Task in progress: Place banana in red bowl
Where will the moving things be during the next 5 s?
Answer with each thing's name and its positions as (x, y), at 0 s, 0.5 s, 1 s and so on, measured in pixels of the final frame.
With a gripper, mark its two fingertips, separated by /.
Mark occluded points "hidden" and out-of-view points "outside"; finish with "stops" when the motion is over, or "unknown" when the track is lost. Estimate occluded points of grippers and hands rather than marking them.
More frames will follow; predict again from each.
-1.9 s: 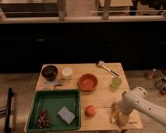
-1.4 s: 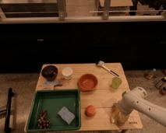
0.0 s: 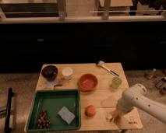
yellow banana: (115, 113) (114, 110) (106, 105) (101, 99) (99, 94) (98, 90) (97, 85) (93, 83) (91, 81) stops
robot's right gripper: (119, 111)/(118, 110) (117, 106)/(116, 105) (109, 101)/(109, 100) (103, 95)/(102, 94) (102, 88)/(101, 87) (104, 83)/(103, 82) (100, 81)/(99, 80) (95, 79)/(94, 78) (94, 77)/(93, 76) (93, 78)/(93, 77) (95, 83)/(91, 74)

